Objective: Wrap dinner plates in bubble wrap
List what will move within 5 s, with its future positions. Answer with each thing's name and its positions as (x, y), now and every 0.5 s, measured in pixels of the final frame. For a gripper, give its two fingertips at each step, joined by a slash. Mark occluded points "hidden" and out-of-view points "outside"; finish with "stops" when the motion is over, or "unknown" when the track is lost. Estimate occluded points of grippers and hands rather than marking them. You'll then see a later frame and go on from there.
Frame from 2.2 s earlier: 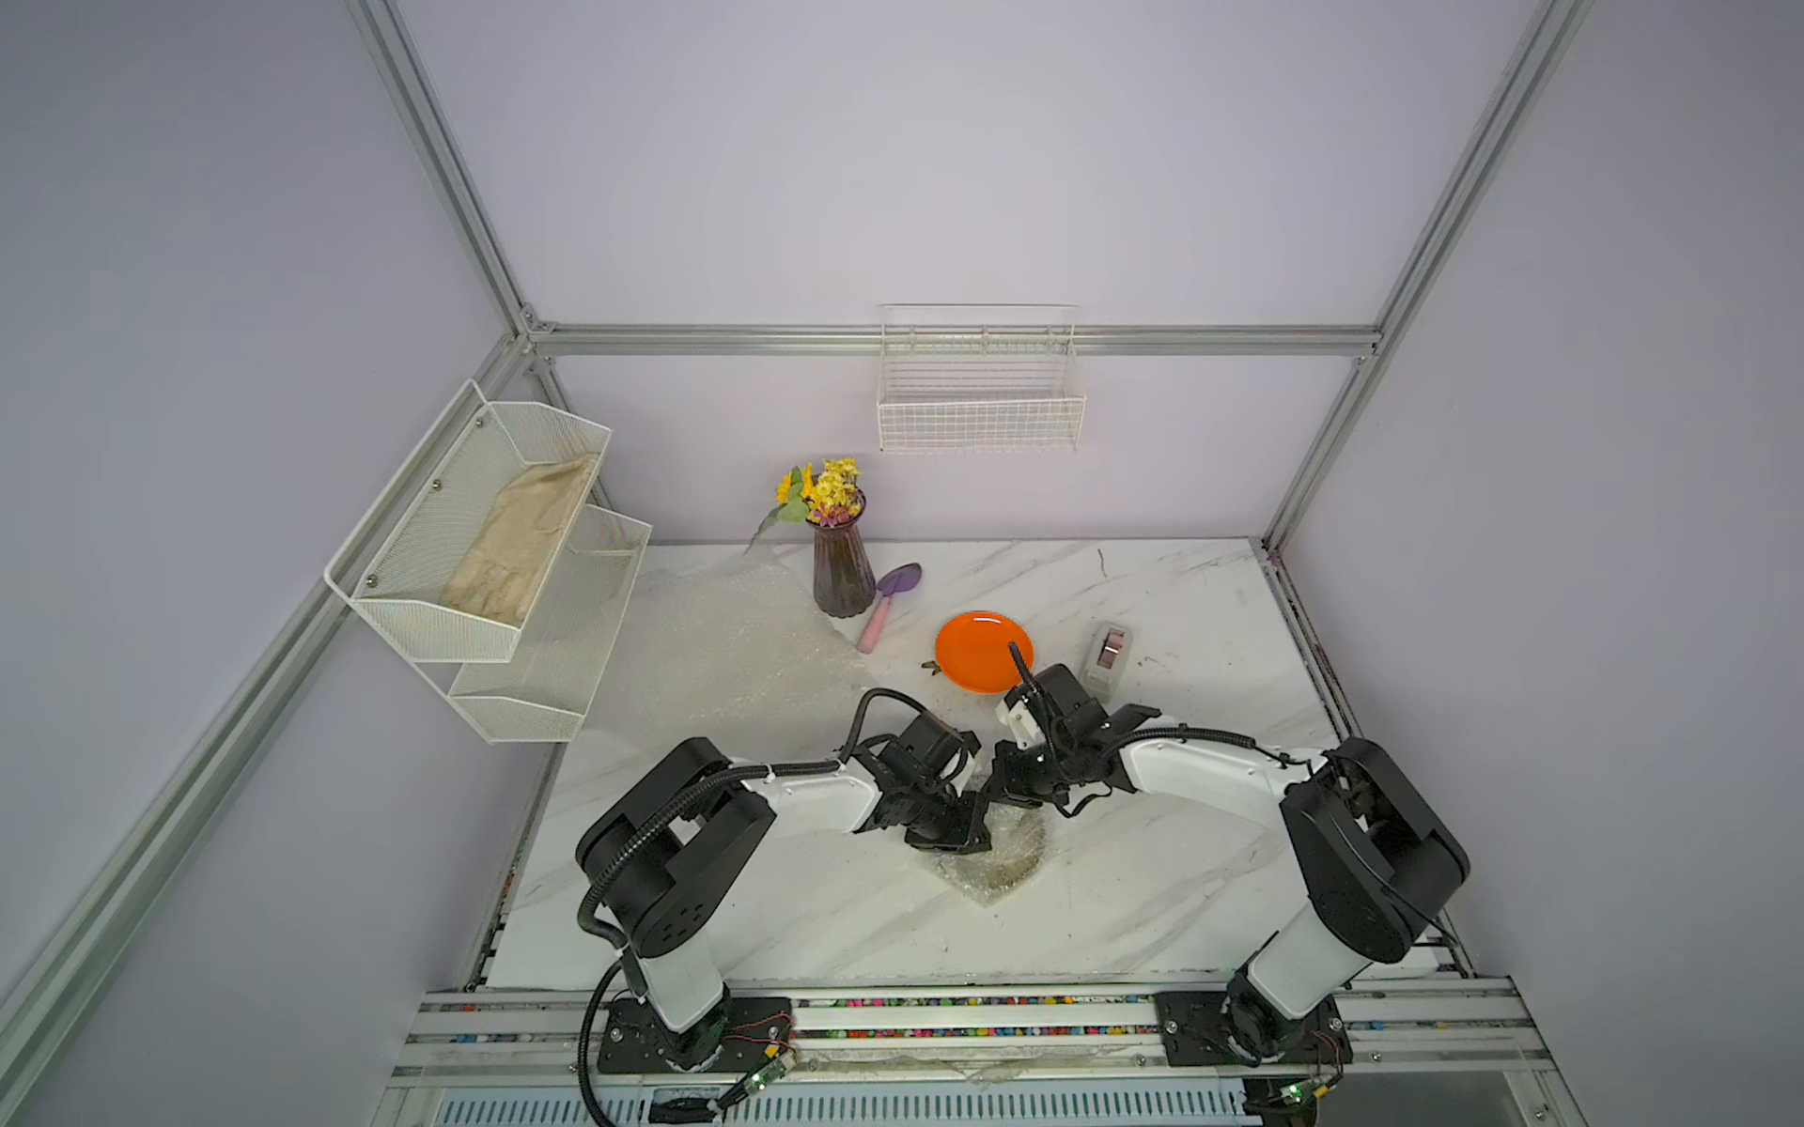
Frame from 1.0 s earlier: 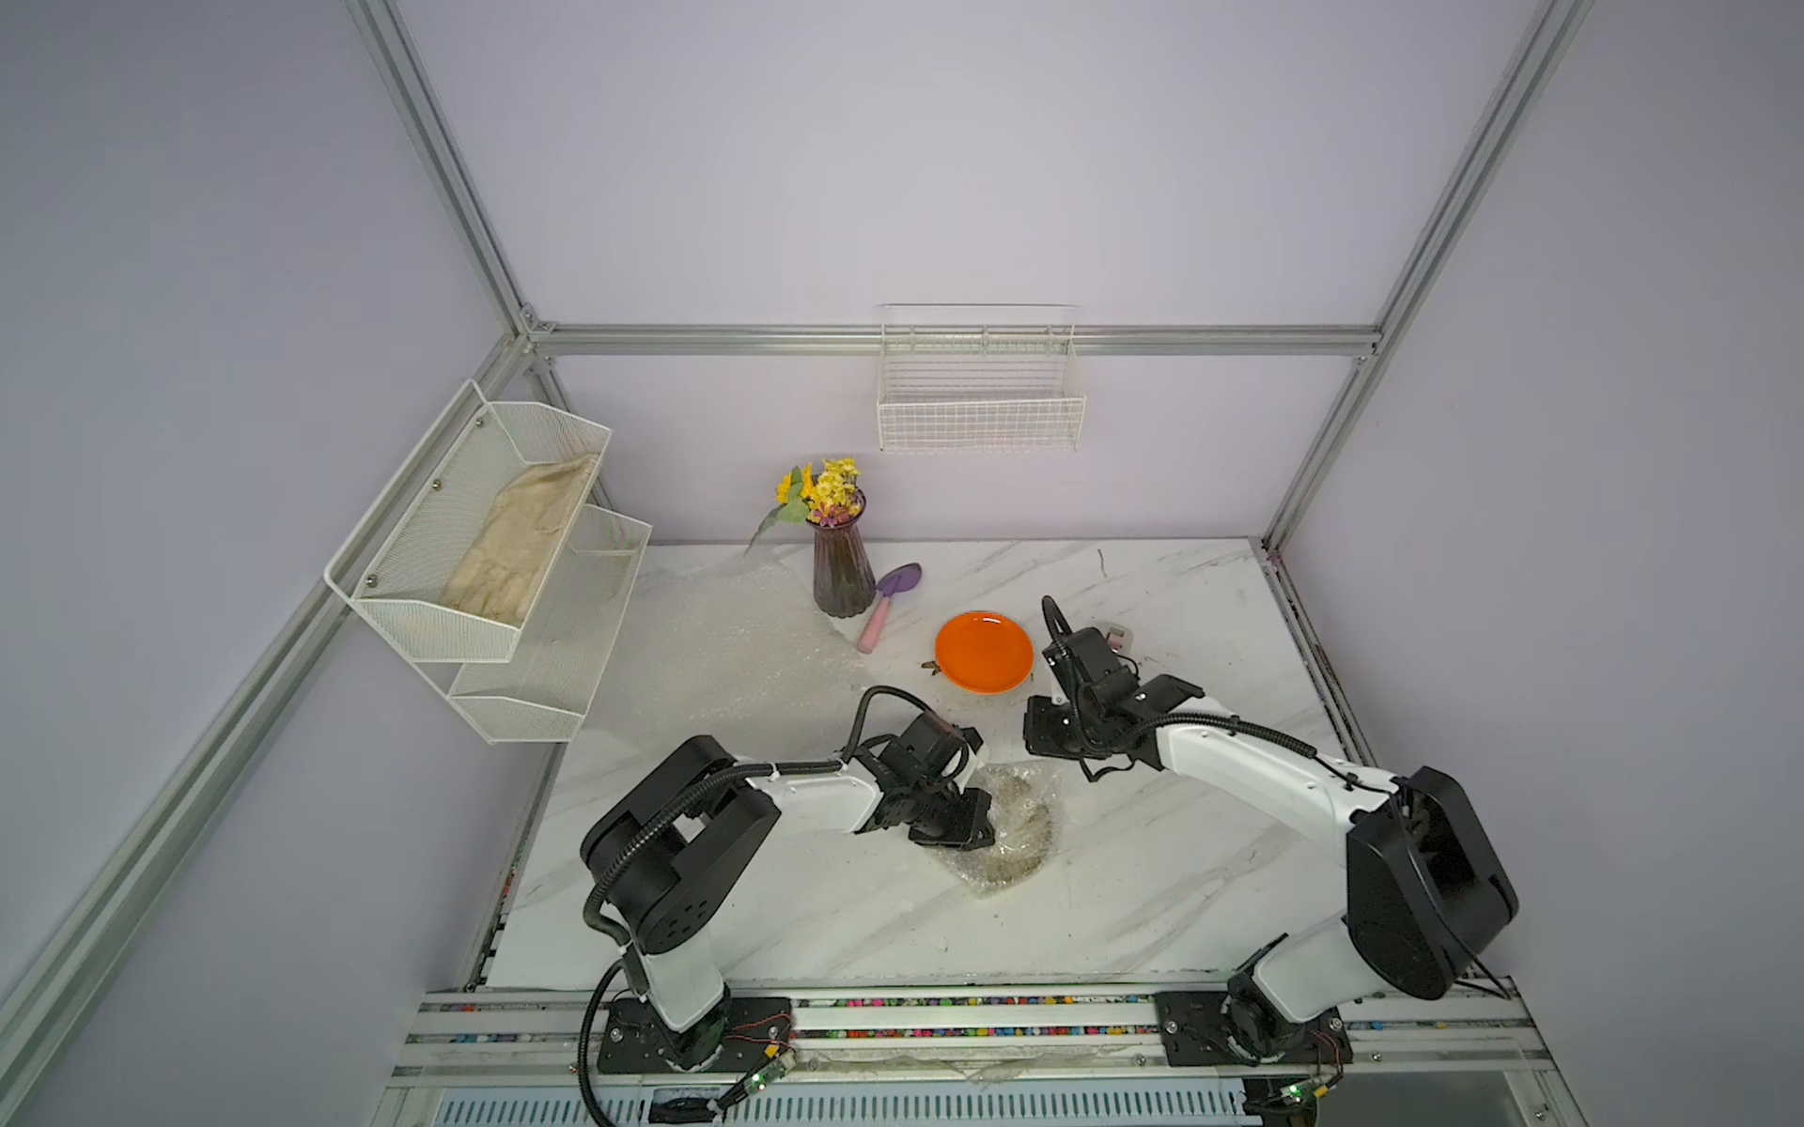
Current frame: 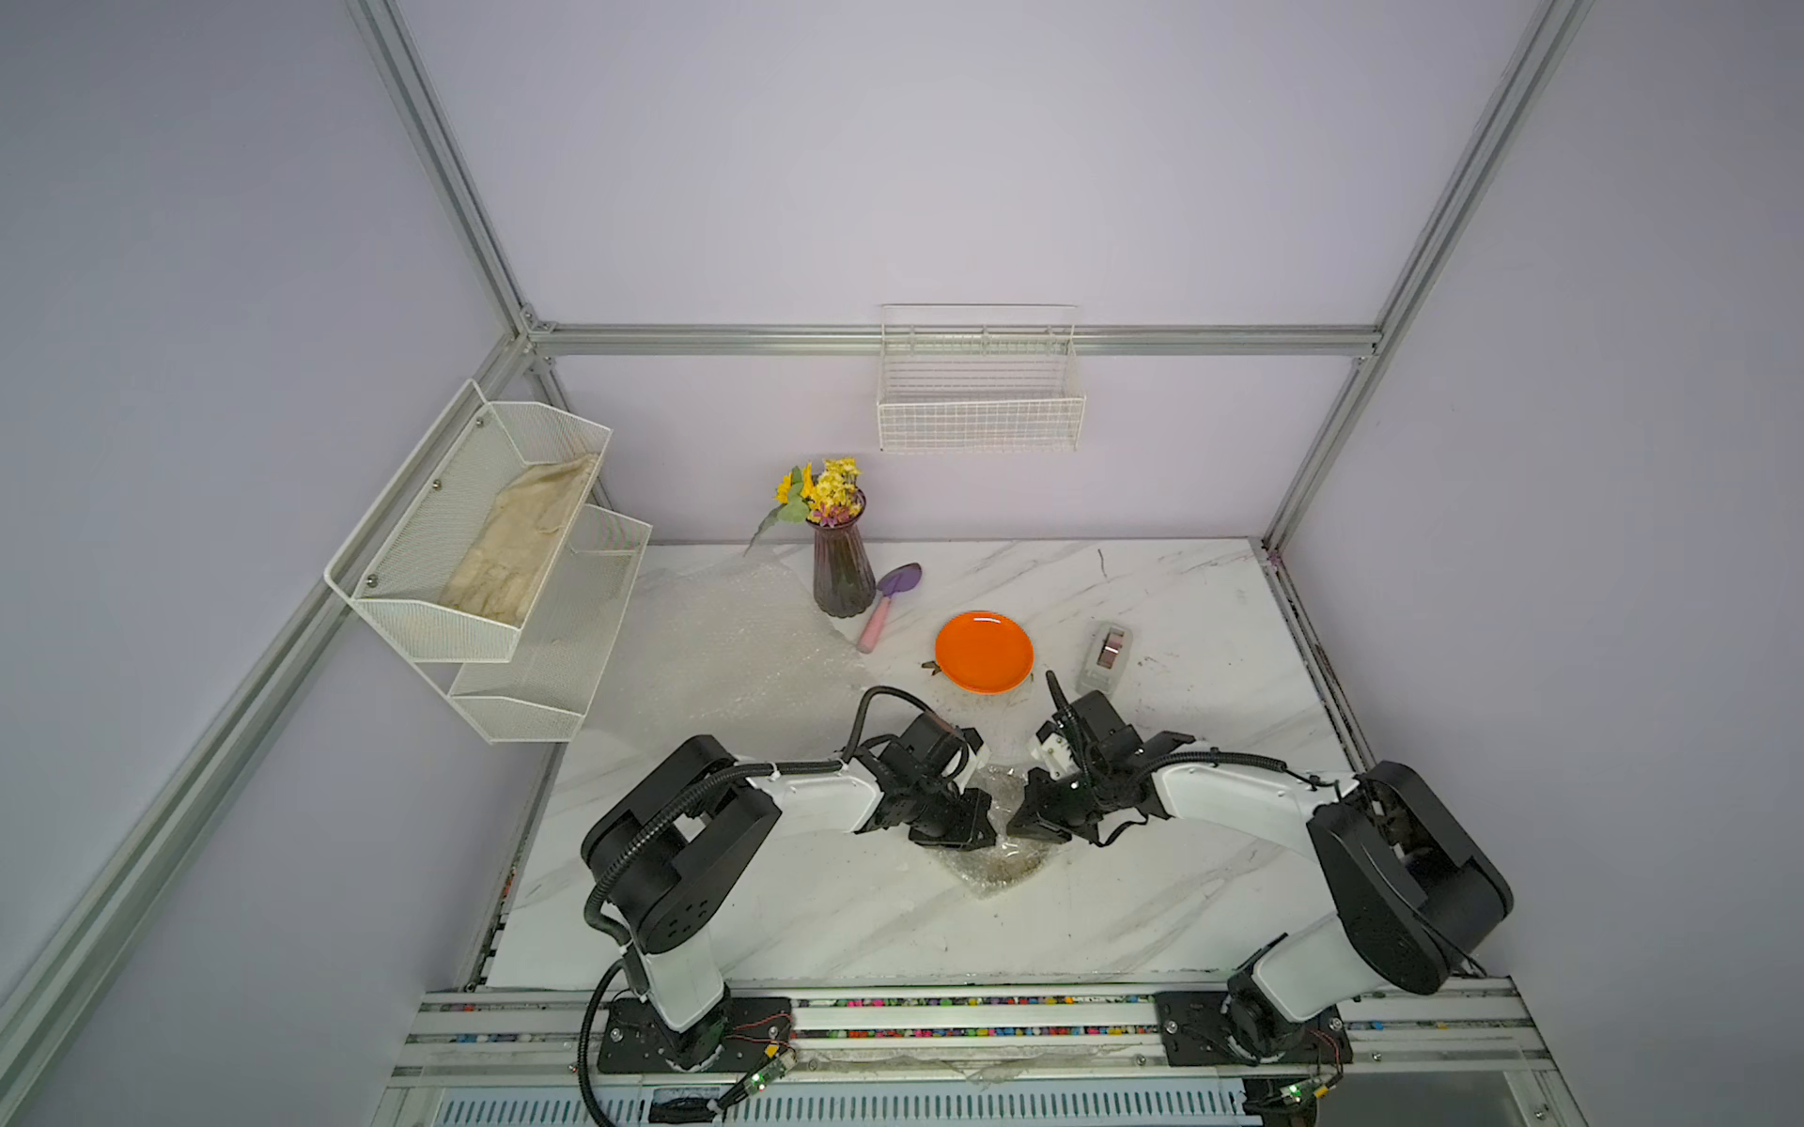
pale plate bundled in bubble wrap: (995, 828) (1009, 791) (1023, 754) (1066, 694) (1166, 643) (1188, 631) stops
robot's left gripper: (992, 846)/(992, 846) (992, 847)/(992, 847) (987, 845)/(996, 845) (902, 706)/(932, 704) (917, 638)/(943, 633) (930, 633)/(935, 633) (926, 619)/(926, 619) (900, 640)/(913, 640) (784, 715)/(826, 719) (718, 758)/(756, 746) (732, 763)/(767, 751)
robot's right gripper: (1009, 829)/(1010, 830) (1045, 828)/(1060, 835) (1043, 840)/(1045, 842) (1107, 717)/(1109, 719) (1219, 667)/(1219, 670) (1217, 658)/(1218, 660) (1220, 655)/(1229, 677) (1223, 640)/(1237, 667) (1060, 636)/(1081, 655) (858, 693)/(879, 701) (842, 691)/(843, 691)

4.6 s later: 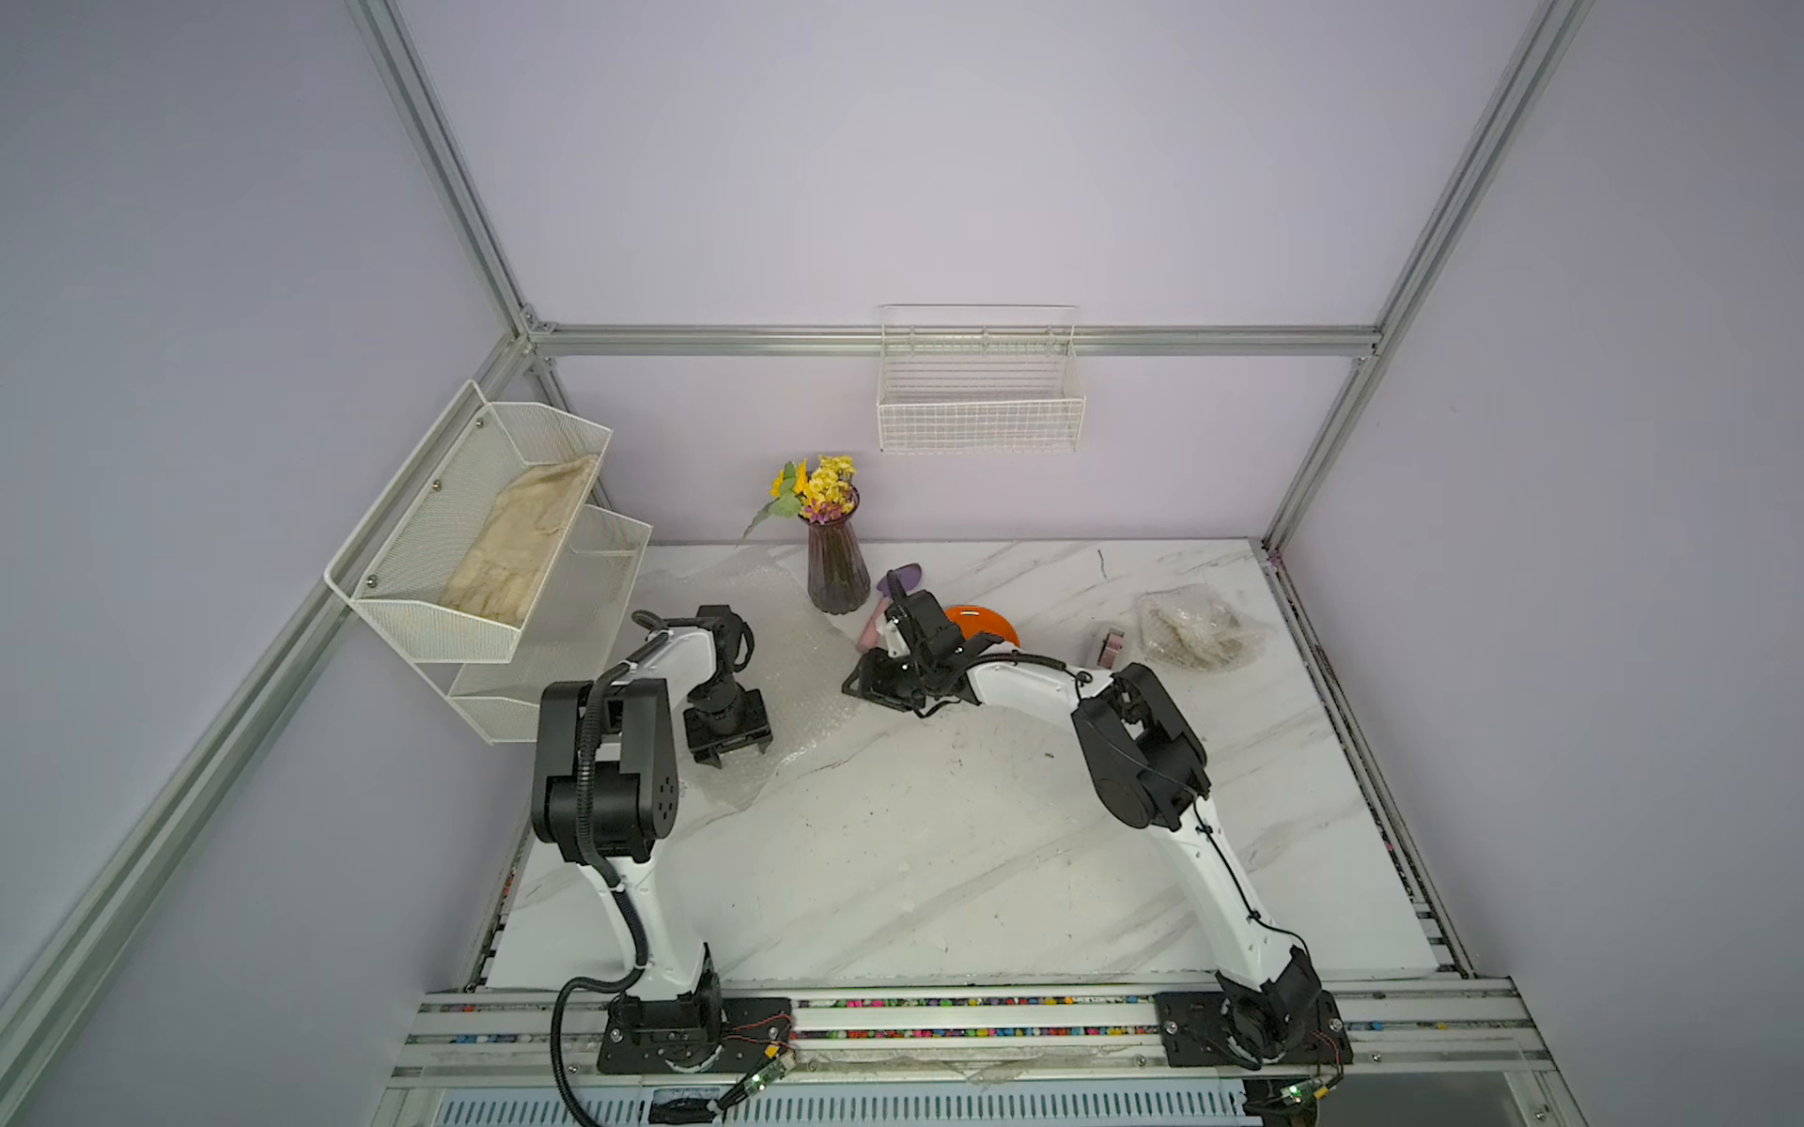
clear bubble wrap sheet: (733, 696) (740, 701) (809, 742) (921, 788) (1032, 780) (1032, 780) (992, 792) stops
robot's left gripper: (725, 761)/(762, 749) (731, 762)/(766, 749) (702, 749)/(744, 733) (710, 758)/(751, 742) (815, 762)/(854, 754) (880, 810)/(911, 807) (832, 815)/(848, 816) (876, 661)/(913, 660) (904, 651)/(928, 650) (921, 640)/(921, 640) (924, 611)/(924, 611)
robot's right gripper: (842, 688)/(862, 695) (848, 695)/(848, 695) (937, 737)/(937, 737) (1053, 759)/(1053, 759) (1093, 667)/(1114, 657) (1032, 644)/(1064, 646) (1008, 656)/(1021, 662) (1003, 655)/(1013, 659) (1003, 660)/(1008, 662) (1004, 666)/(1015, 670) (1018, 629)/(1039, 637)

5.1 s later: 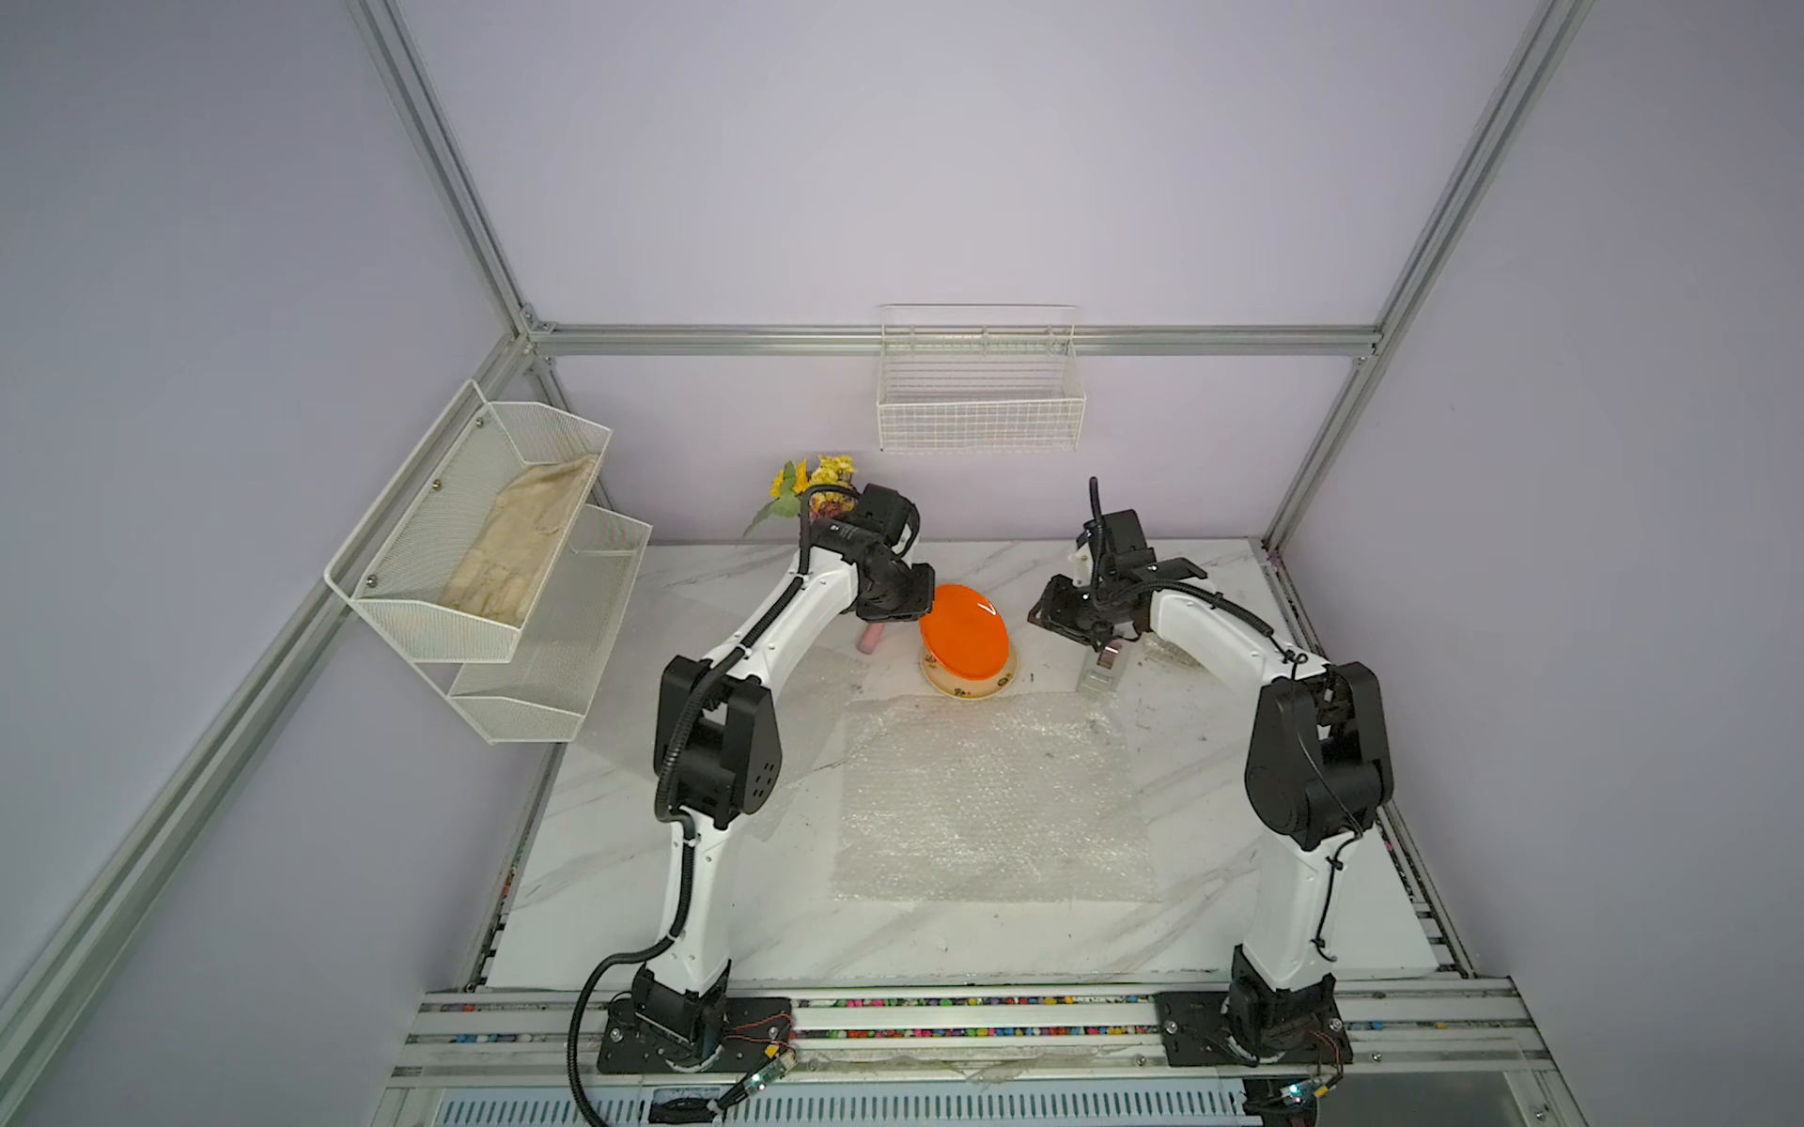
orange plate: (964, 631) (985, 703) (1005, 776) (996, 782) (981, 785) (966, 788) (958, 791) (951, 793) (943, 794) (936, 793) (927, 791)
clear bubble wrap sheet: (992, 792) (992, 792) (992, 792) (989, 794) (981, 798) (974, 802) (966, 805) (959, 807) (949, 803) (935, 792) (921, 783)
robot's left gripper: (924, 608)/(924, 608) (935, 671)/(935, 671) (963, 771)/(963, 771) (942, 754)/(942, 754) (900, 785)/(925, 781) (865, 838)/(892, 834) (850, 850)/(879, 844) (842, 877)/(873, 867) (805, 880)/(837, 874) (842, 817)/(873, 813) (905, 810)/(934, 811)
robot's right gripper: (1028, 616)/(1048, 625) (1060, 622)/(1081, 632) (1072, 664)/(1094, 675) (1071, 666)/(1093, 676) (1065, 692)/(1085, 700) (1015, 785)/(1033, 774) (1026, 921)/(1025, 889) (1029, 918)/(1028, 913) (986, 875)/(986, 875) (980, 815)/(980, 815) (972, 797)/(973, 797)

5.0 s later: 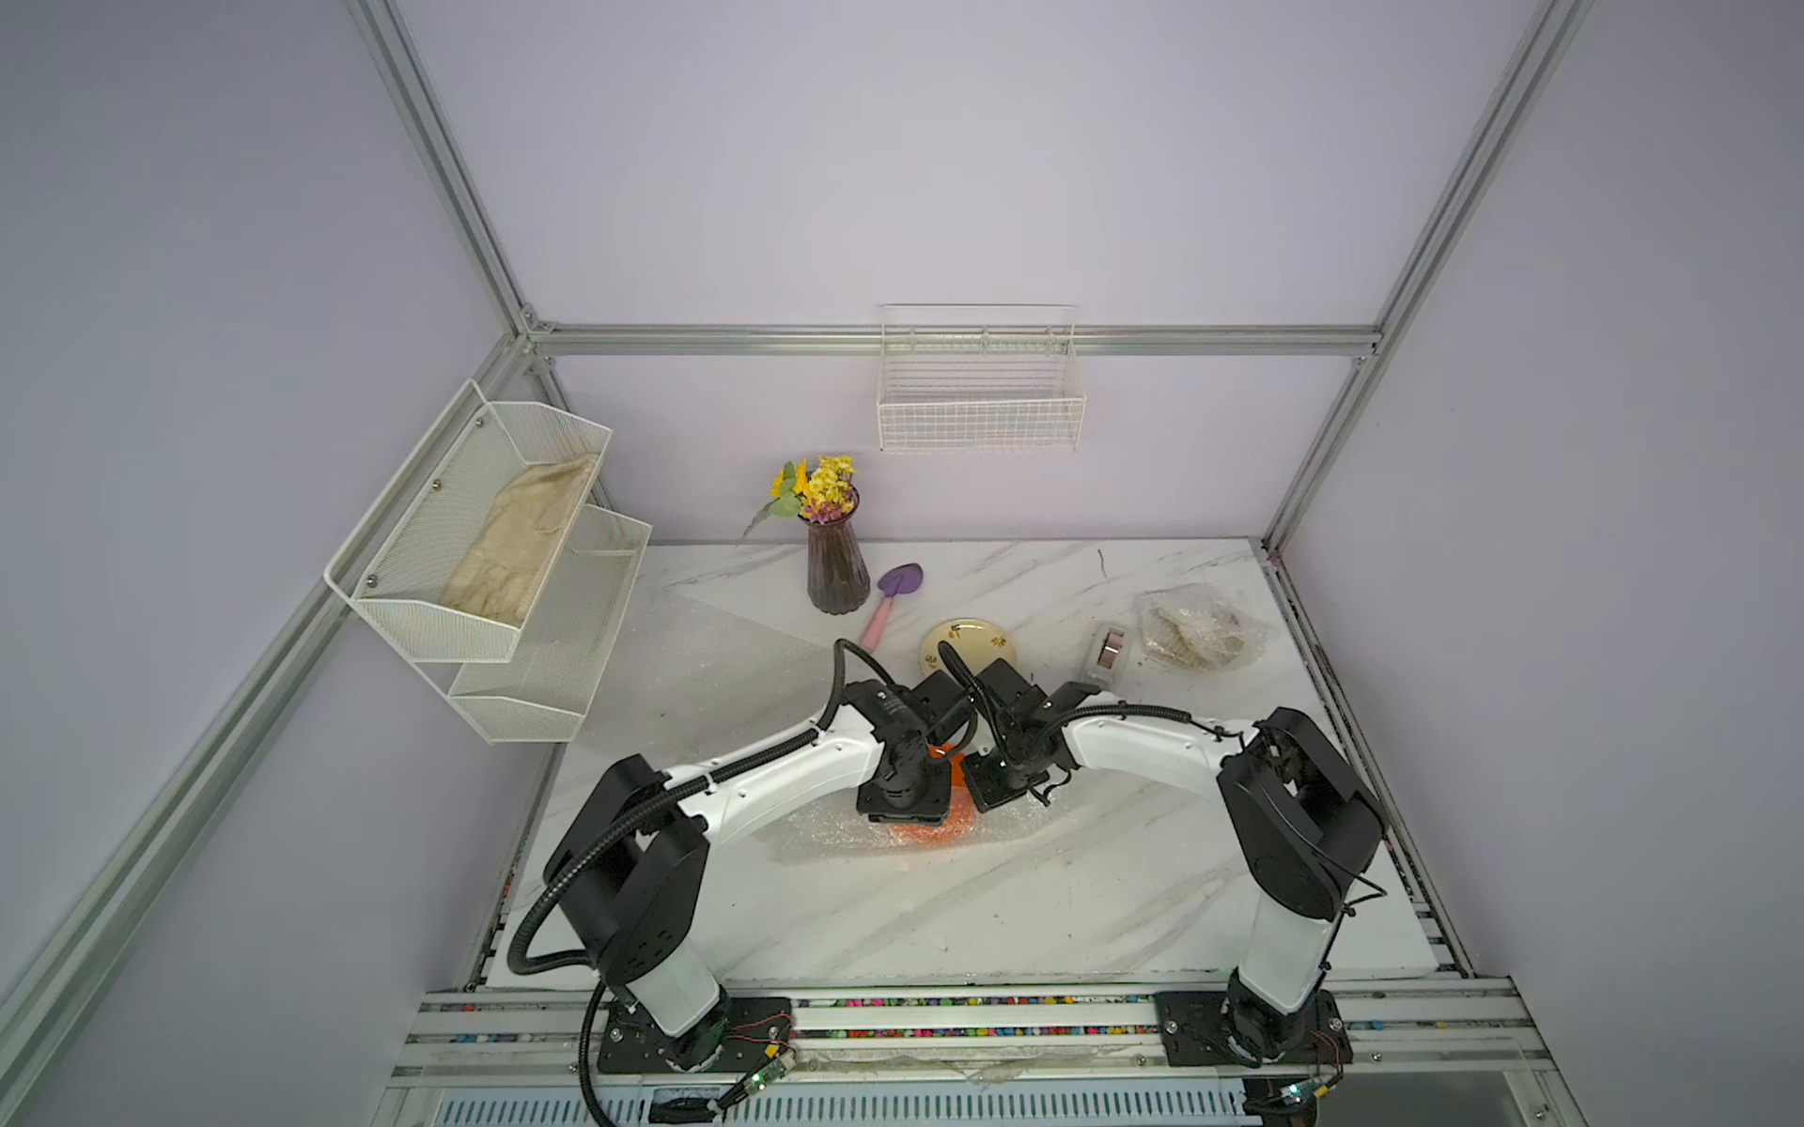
clear bubble wrap sheet: (922, 783) (917, 781) (939, 771) (924, 776) (924, 778) (925, 778) (923, 777) (920, 775) (896, 780) stops
robot's left gripper: (903, 813)/(932, 814) (919, 764)/(938, 764) (939, 790)/(948, 790) (904, 809)/(913, 809) (902, 811)/(911, 810) (902, 812)/(911, 811) (902, 812)/(911, 811) (903, 812)/(911, 812) (907, 811)/(913, 811) (902, 806)/(906, 805) (922, 793)/(927, 791)
robot's right gripper: (972, 797)/(972, 797) (965, 791)/(965, 791) (979, 800)/(979, 800) (969, 784)/(970, 784) (987, 766)/(1005, 765) (1050, 785)/(1092, 802) (1074, 793)/(1091, 811) (1072, 794)/(1072, 794) (937, 791)/(937, 791) (908, 813)/(908, 814) (910, 815)/(910, 815)

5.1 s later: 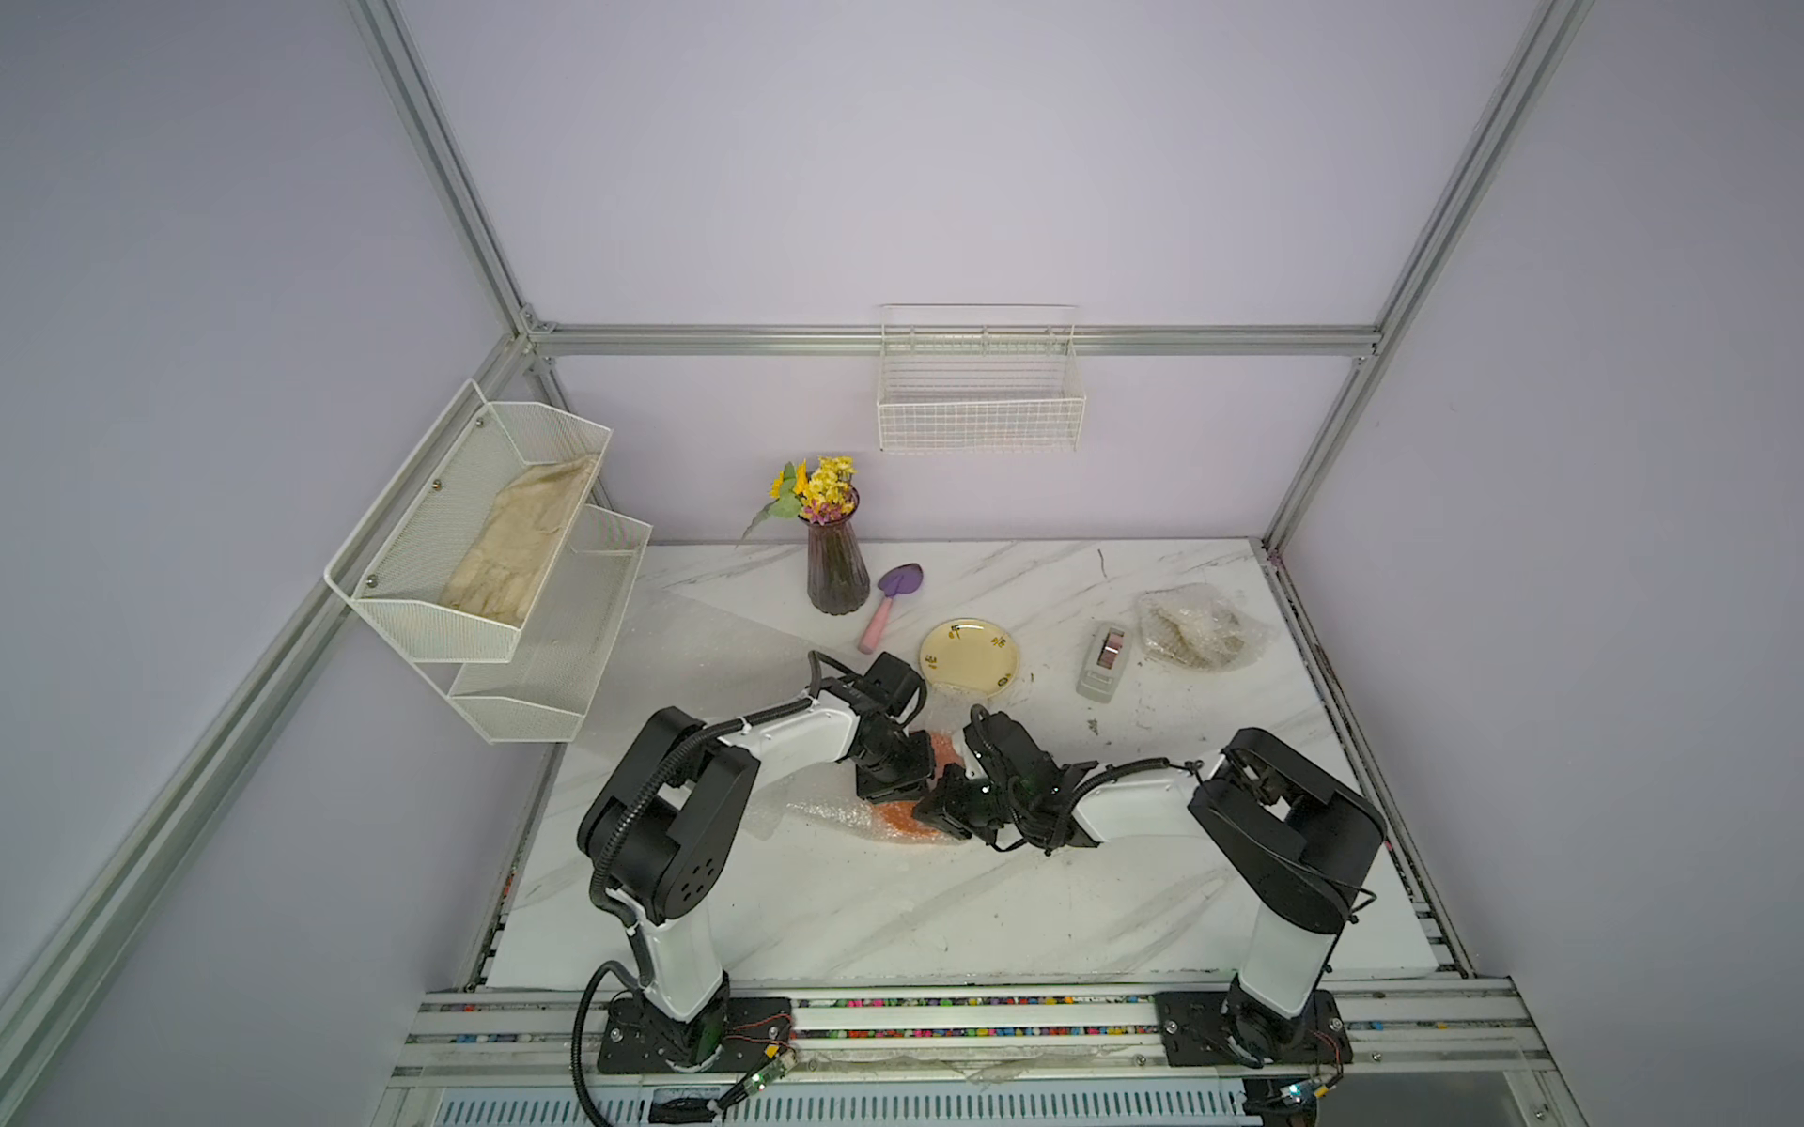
orange plate: (919, 783) (919, 783) (922, 797) (926, 820) stops
clear bubble wrap sheet: (885, 778) (888, 778) (877, 786) (880, 824) (881, 823) (879, 817) (877, 810) (878, 812) (880, 821) stops
robot's left gripper: (924, 794)/(929, 792) (922, 796)/(927, 795) (884, 743)/(916, 741) (907, 708)/(941, 714) (950, 722)/(966, 722) (958, 705)/(958, 705) (956, 773)/(956, 773) (944, 794)/(947, 795) (939, 798)/(955, 801) (940, 827)/(946, 828) (945, 831)/(945, 831)
robot's right gripper: (911, 816)/(914, 818) (930, 819)/(931, 820) (935, 837)/(935, 837) (950, 859)/(950, 859) (955, 856)/(956, 856) (955, 847)/(955, 847) (942, 835)/(943, 835) (947, 829)/(947, 829) (958, 818)/(958, 818) (956, 817)/(957, 817) (945, 790)/(965, 810)

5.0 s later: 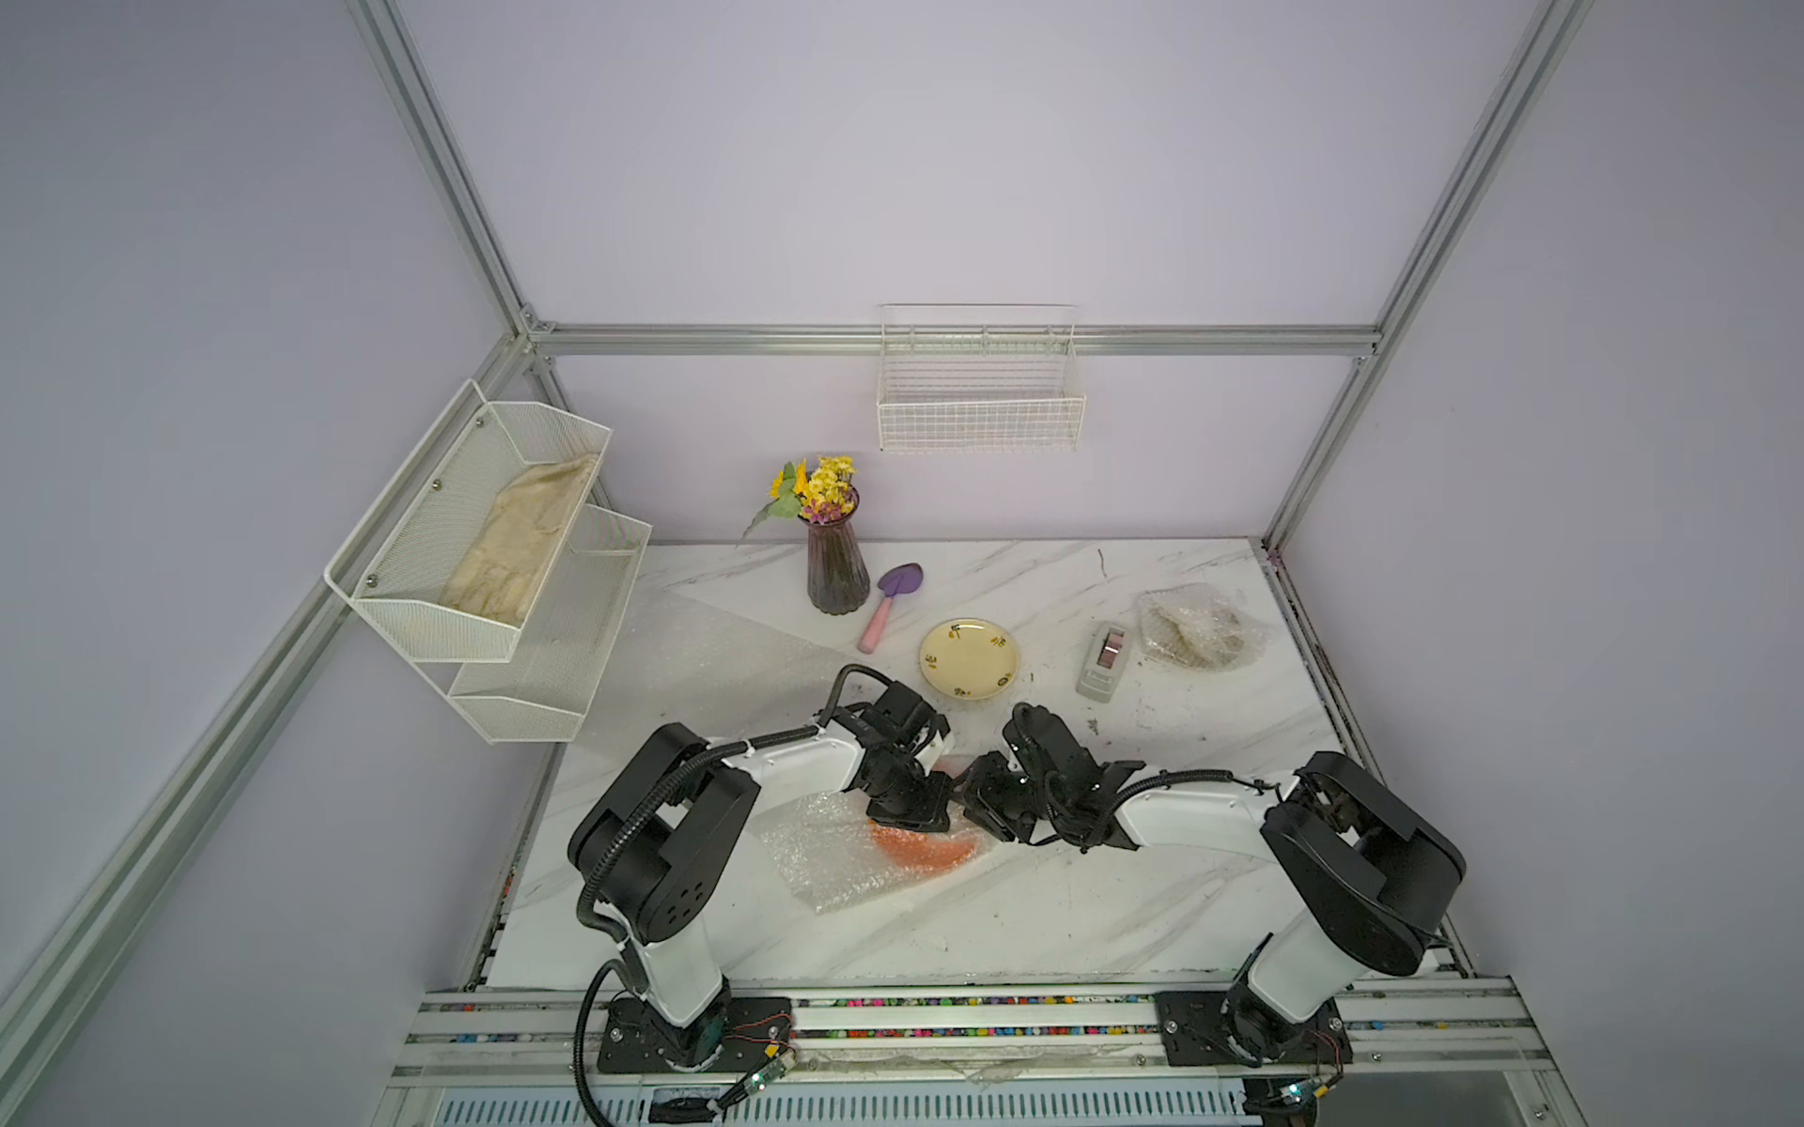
orange plate: (925, 817) (922, 817) (972, 806) (987, 806) (961, 814) stops
clear bubble wrap sheet: (885, 828) (879, 842) (932, 821) (950, 814) stops
robot's left gripper: (945, 831)/(945, 831) (933, 827)/(942, 828) (806, 788)/(856, 778) (863, 786)/(871, 782) (938, 747)/(938, 747) (982, 789)/(982, 789) (977, 778)/(1003, 771) (977, 775)/(977, 775) (985, 796)/(990, 795) (979, 795)/(1002, 784) (983, 791)/(1007, 776)
robot's right gripper: (945, 790)/(965, 810) (948, 802)/(950, 804) (1018, 796)/(1019, 796) (1025, 797)/(1026, 798) (977, 808)/(977, 809) (977, 804)/(977, 805) (975, 805)/(976, 806) (975, 805)/(975, 806) (977, 806)/(977, 806) (981, 802)/(993, 815) (973, 795)/(992, 818)

